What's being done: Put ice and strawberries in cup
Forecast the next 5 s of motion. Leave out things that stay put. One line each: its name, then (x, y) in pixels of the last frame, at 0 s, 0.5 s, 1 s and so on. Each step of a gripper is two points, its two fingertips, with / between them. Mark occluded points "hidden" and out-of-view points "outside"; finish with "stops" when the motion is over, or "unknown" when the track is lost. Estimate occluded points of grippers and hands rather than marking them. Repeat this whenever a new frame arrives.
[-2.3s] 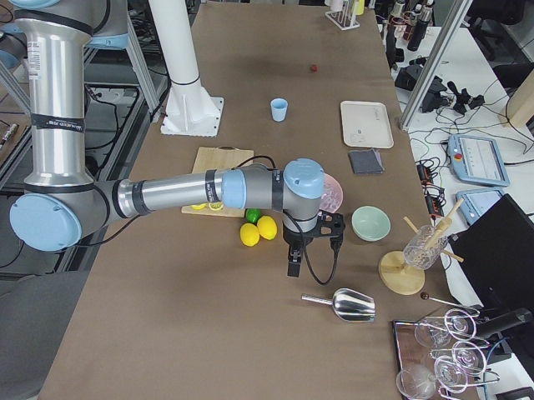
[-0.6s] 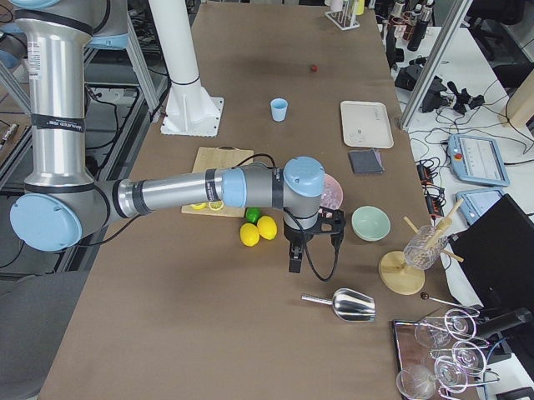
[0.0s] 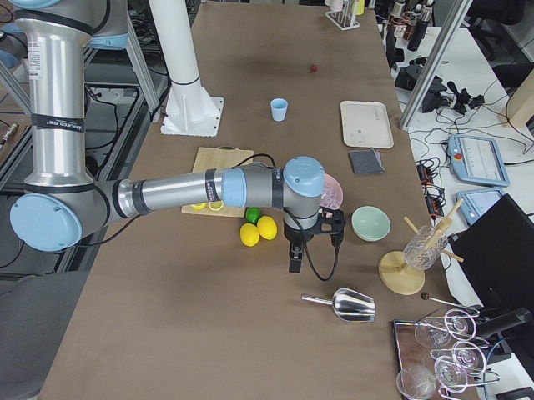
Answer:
clear ice cube: hidden hidden hidden hidden (310, 203) (310, 203) (310, 203) (310, 203) (310, 203) (311, 200) (315, 193)
robot's right gripper: (298, 241)/(295, 269) (297, 242)/(295, 270) (296, 242)/(293, 271) (303, 213)/(302, 239) (313, 179)/(313, 200) (311, 172)/(314, 191) (316, 178)/(319, 194) (316, 185)/(319, 200) (309, 187)/(312, 202) (306, 192)/(308, 205) (310, 195)/(311, 201)

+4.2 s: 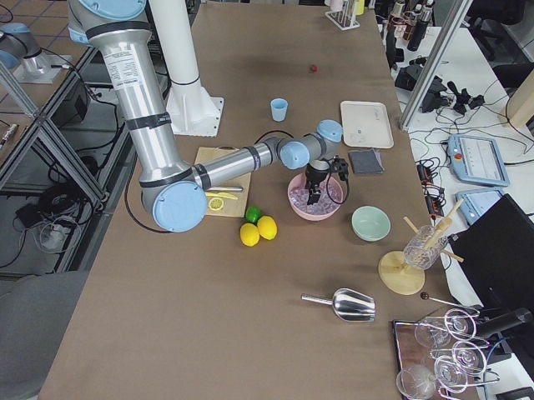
clear ice cube: (310, 203) (313, 196) (316, 190) (316, 171) (299, 139) (282, 106) hidden hidden hidden hidden hidden
robot's right gripper: (307, 189)/(309, 204) (307, 196)/(308, 203) (312, 193)/(313, 199) (317, 164)/(318, 170) (301, 114)/(300, 120) (278, 89)/(277, 94) (282, 91)/(281, 97) (283, 94)/(282, 99) (285, 88)/(283, 100) (299, 107)/(298, 123) (319, 159)/(326, 175)

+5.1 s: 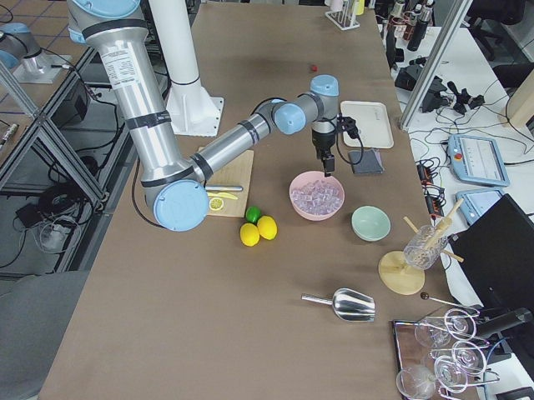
clear ice cube: (310, 201) (310, 201) (310, 201) (310, 201) (310, 201) (310, 201) (310, 201) (309, 194) (305, 165) (302, 135) (296, 116)
robot's right gripper: (320, 162)/(327, 179) (317, 179)/(324, 194) (309, 181)/(315, 196) (308, 185)/(313, 198) (307, 187)/(313, 201) (308, 189)/(313, 201) (307, 194)/(311, 202) (307, 196)/(310, 202) (314, 189)/(317, 196) (314, 136)/(315, 143) (290, 95)/(289, 101)

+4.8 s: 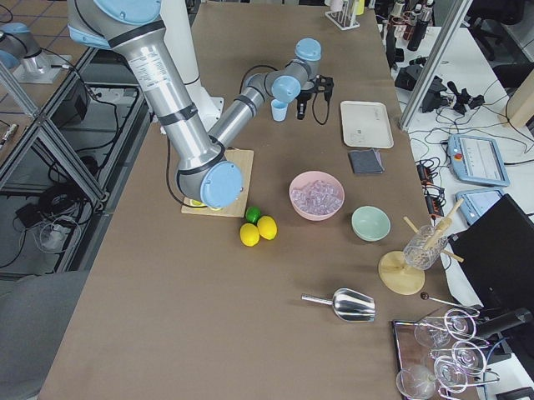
clear ice cube: (300, 118) (292, 114) (284, 109) (278, 106) hidden hidden hidden hidden hidden hidden hidden
robot's right gripper: (300, 112)/(300, 119) (280, 87)/(279, 93) (281, 93)/(280, 99) (281, 98)/(279, 105) (287, 86)/(283, 101) (321, 116)/(321, 132) (328, 170)/(337, 185) (320, 182)/(329, 195) (315, 176)/(326, 189) (321, 172)/(331, 185) (319, 178)/(329, 191)

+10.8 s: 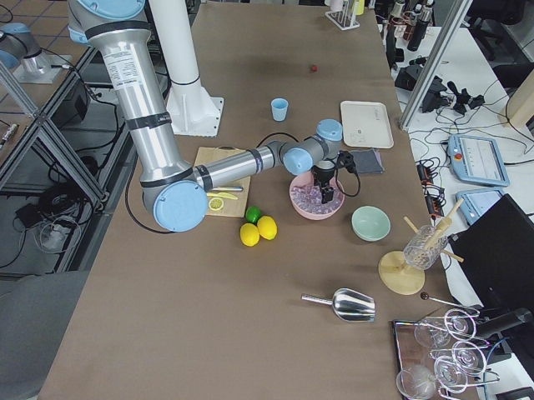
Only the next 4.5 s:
clear ice cube: (320, 199) (320, 199) (318, 187) (314, 174) (308, 157) (297, 131) (286, 106) hidden hidden hidden
robot's right gripper: (316, 186)/(323, 202) (316, 188)/(321, 199) (317, 189)/(320, 195) (316, 176)/(319, 182) (308, 136)/(310, 142) (283, 92)/(283, 98) (279, 87)/(278, 93) (283, 93)/(283, 99) (280, 96)/(279, 102) (282, 91)/(280, 104)

